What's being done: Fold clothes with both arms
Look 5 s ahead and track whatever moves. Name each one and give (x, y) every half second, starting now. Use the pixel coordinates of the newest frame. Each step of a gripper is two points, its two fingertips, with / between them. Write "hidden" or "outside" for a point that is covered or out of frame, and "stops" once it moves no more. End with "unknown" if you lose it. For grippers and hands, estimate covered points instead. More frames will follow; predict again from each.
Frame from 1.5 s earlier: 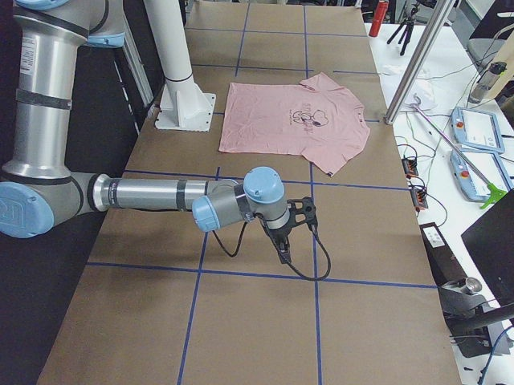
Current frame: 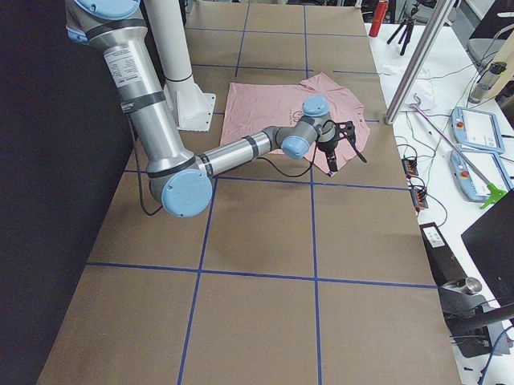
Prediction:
robot's left gripper: outside outside outside outside outside outside outside outside outside outside/(308, 2) (318, 18)/(314, 22)
robot's right gripper: (332, 154)/(335, 171) (334, 162)/(335, 174) (332, 166)/(333, 176) (330, 168)/(331, 177) (330, 170)/(331, 178) (331, 171)/(331, 173) (334, 158)/(334, 159) (330, 136)/(330, 136) (328, 127)/(328, 134) (329, 120)/(331, 134) (332, 140)/(338, 157)

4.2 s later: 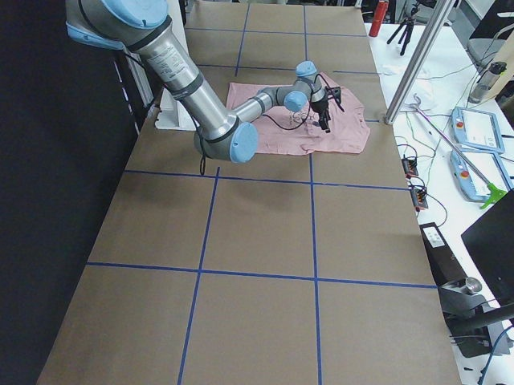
robot's left gripper: outside (315, 7)/(310, 12) (321, 29)/(319, 34) (327, 55)/(327, 60) (325, 70)/(326, 75) (325, 71)/(325, 76) (324, 73)/(324, 77) (322, 75)/(322, 79) (322, 76)/(322, 76) (322, 75)/(322, 75) (320, 87)/(320, 87)
robot's right gripper: (328, 122)/(328, 132) (331, 127)/(335, 142) (331, 156)/(340, 175) (329, 173)/(339, 192) stops

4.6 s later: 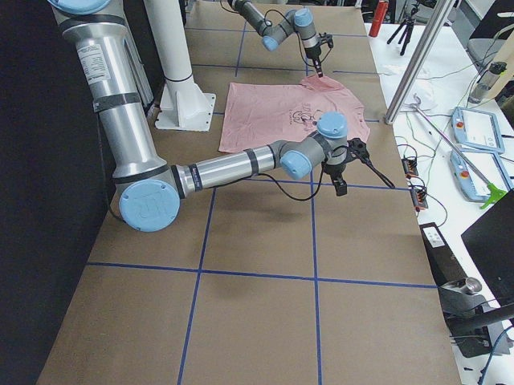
robot's left gripper: (321, 78)/(321, 78) (321, 89)/(321, 89) (323, 90)/(324, 94) (314, 79)/(315, 88) (292, 74)/(290, 82) (263, 75)/(262, 82) (237, 80)/(237, 86) (232, 83)/(232, 88) stops
robot's right gripper: (329, 174)/(339, 194) (330, 174)/(339, 193) (330, 172)/(339, 192) (317, 151)/(322, 171) (279, 129)/(279, 148) (247, 128)/(244, 144) (232, 130)/(228, 146) stops

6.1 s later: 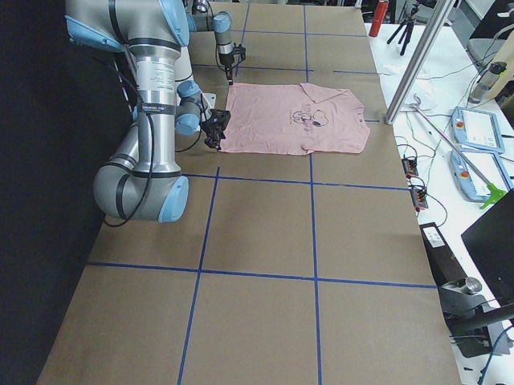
pink printed T-shirt: (293, 120) (293, 120) (293, 120) (293, 120) (293, 120) (287, 117) (277, 113) (271, 110) (281, 113) (291, 115) (292, 116)
robot's left gripper: (232, 87)/(232, 87) (231, 87)/(231, 87) (231, 87)/(231, 87) (231, 87)/(231, 87) (231, 87)/(231, 87) (231, 82)/(231, 83) (223, 58)/(223, 58) (229, 42)/(229, 42) (268, 49)/(268, 50) (292, 55)/(292, 55) (307, 66)/(307, 66)
robot's right gripper: (224, 139)/(220, 149) (222, 145)/(218, 153) (222, 148)/(219, 156) (221, 151)/(220, 152) (221, 148)/(221, 148) (220, 135)/(220, 135) (210, 112)/(210, 113) (211, 103)/(211, 103) (244, 101)/(244, 102) (281, 111)/(281, 111) (307, 125)/(307, 126)

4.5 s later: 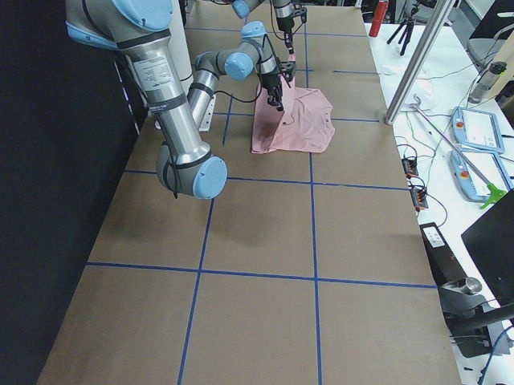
robot's left gripper: (292, 55)/(292, 55) (307, 66)/(307, 66) (316, 78)/(316, 79) (316, 83)/(316, 83) (315, 83)/(315, 83) (315, 78)/(314, 83) (301, 65)/(298, 73) (280, 70)/(278, 76) (270, 80)/(269, 85) (268, 82)/(267, 87) (267, 85)/(267, 87)
robot's right gripper: (282, 111)/(282, 111) (307, 126)/(307, 126) (319, 140)/(319, 140) (320, 145)/(320, 145) (323, 147)/(323, 148) (324, 146)/(323, 151) (320, 138)/(321, 153) stops

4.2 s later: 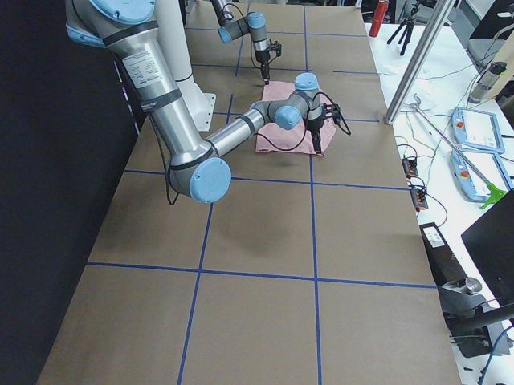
pink printed T-shirt: (294, 118) (294, 118) (293, 117) (293, 117) (303, 109) (312, 101) (315, 99) stops
robot's left gripper: (268, 81)/(267, 86) (267, 84)/(267, 87) (267, 86)/(267, 86) (271, 83)/(271, 83) (297, 73)/(297, 73) (327, 72)/(327, 72) (335, 68)/(335, 70) (334, 62)/(330, 71) stops
robot's right gripper: (317, 138)/(319, 153) (317, 138)/(319, 153) (317, 139)/(319, 154) (317, 139)/(318, 154) (316, 139)/(318, 154) (316, 139)/(317, 154) (315, 135)/(315, 150) (320, 117)/(317, 127) (314, 117)/(312, 124) (310, 122)/(310, 126) (310, 124)/(310, 128)

